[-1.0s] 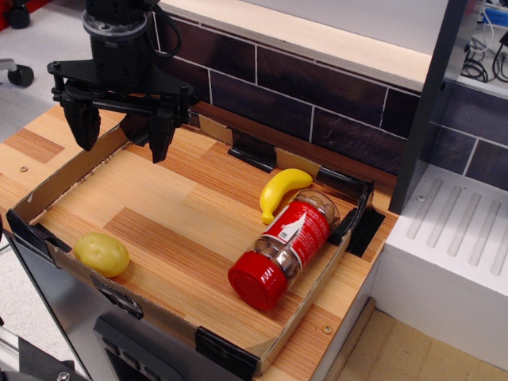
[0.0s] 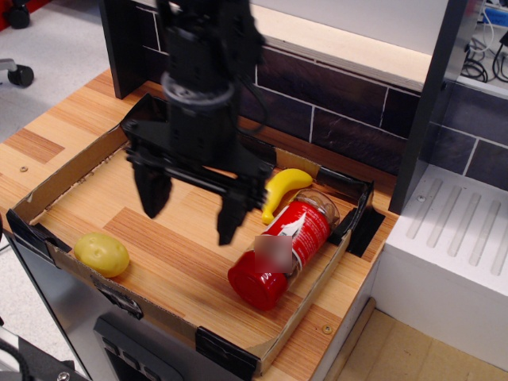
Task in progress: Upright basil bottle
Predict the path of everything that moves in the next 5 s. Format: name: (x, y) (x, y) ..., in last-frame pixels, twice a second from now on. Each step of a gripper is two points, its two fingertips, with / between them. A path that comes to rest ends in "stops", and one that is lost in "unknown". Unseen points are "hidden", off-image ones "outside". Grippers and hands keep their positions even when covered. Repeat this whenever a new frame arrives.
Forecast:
basil bottle with red cap: (284, 248) (283, 248) (284, 248) (281, 247) (280, 247) (266, 261) (241, 286) (235, 240) (226, 225) (237, 255) (237, 255)
black robot gripper: (152, 217)/(225, 244) (195, 249)/(266, 281) (214, 267)/(283, 302) (209, 275)/(273, 312) (210, 283)/(271, 321) (196, 289)/(254, 331) (168, 296)/(227, 347) (175, 244)/(250, 274) (175, 221)/(256, 235) (192, 197)/(279, 205) (221, 101)/(312, 109)

